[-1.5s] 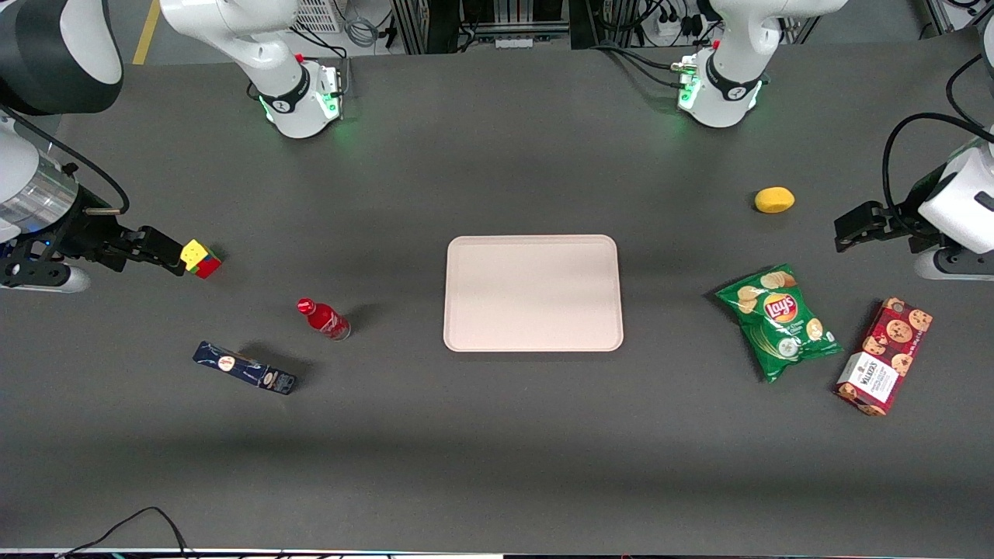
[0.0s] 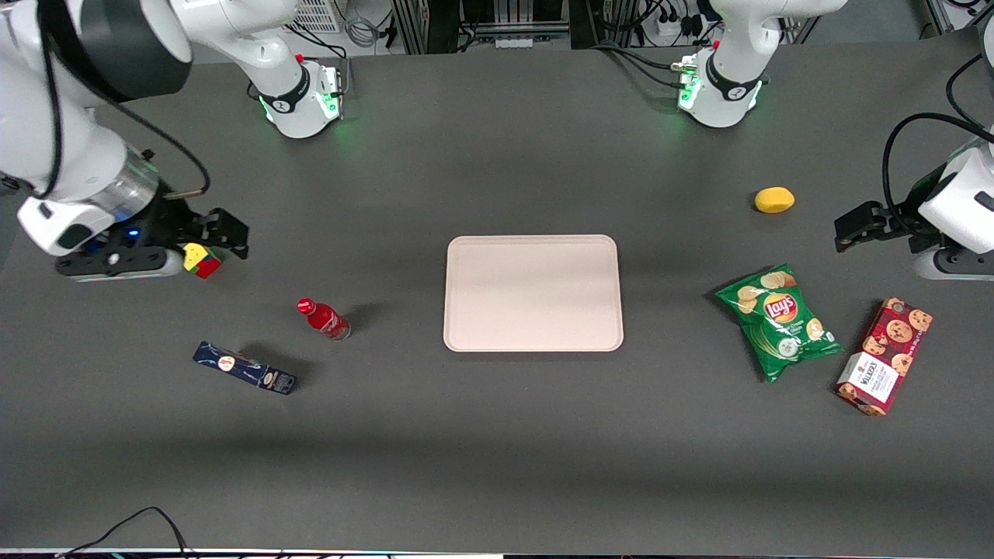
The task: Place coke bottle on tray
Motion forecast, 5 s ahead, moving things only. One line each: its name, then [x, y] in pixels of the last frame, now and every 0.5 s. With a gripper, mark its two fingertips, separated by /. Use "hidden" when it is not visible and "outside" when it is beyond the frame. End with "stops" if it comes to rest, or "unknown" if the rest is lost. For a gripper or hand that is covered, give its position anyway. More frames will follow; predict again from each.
red coke bottle: [325, 318] [325, 318] [325, 318] [325, 318] [325, 318] [325, 318] [325, 318] [325, 318] [325, 318] [318, 318] [299, 302]
gripper: [185, 259]/[242, 255] [211, 251]/[268, 243] [244, 276]/[295, 270] [273, 301]/[320, 293] [284, 315]/[329, 307] [290, 315]/[334, 307] [292, 313]/[336, 305] [297, 314]/[334, 307] [307, 313]/[328, 310] [301, 312]/[323, 308] [264, 284]/[290, 278]

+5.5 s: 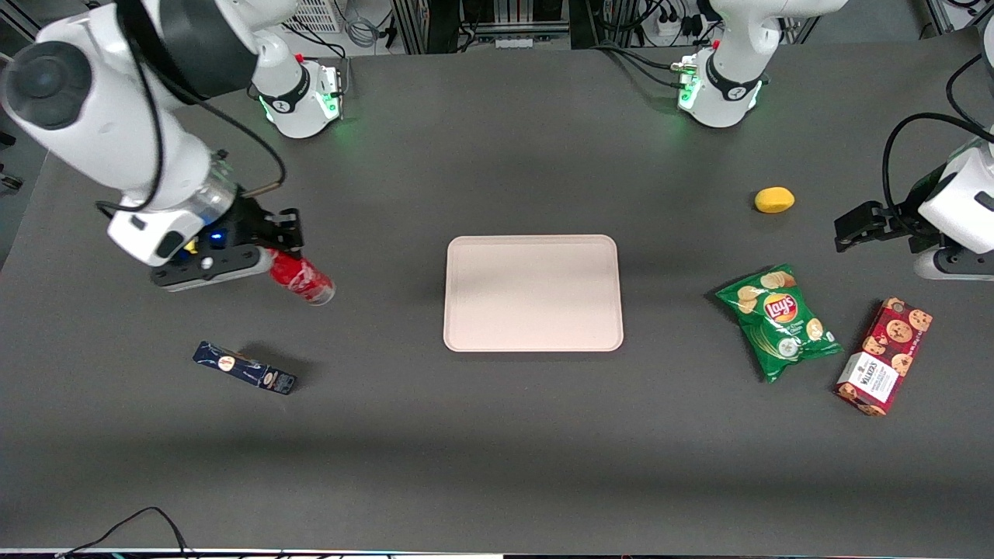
red coke bottle: [297, 275] [403, 248] [463, 254] [479, 283] stops
gripper: [271, 261]/[299, 255] [381, 231]/[408, 226] [448, 235]/[473, 231] [464, 270]/[486, 265] [463, 281]/[485, 276] [464, 285]/[485, 281] [451, 287]/[495, 278] [445, 286]/[493, 277] [319, 218]/[384, 203] [158, 250]/[229, 243] [138, 270]/[201, 269]

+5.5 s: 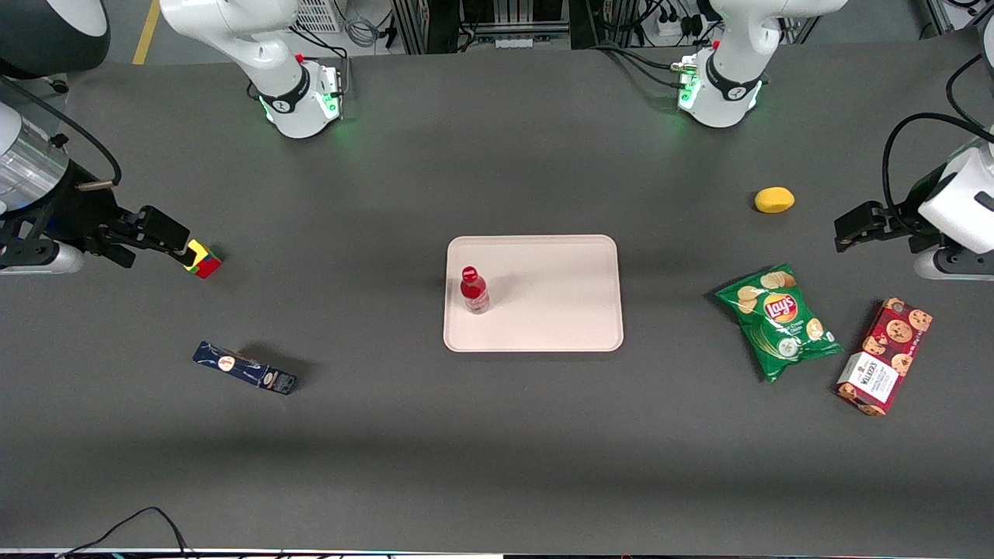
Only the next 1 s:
gripper: [136, 263]/[191, 262] [114, 268]/[170, 271] [109, 268]/[166, 272]

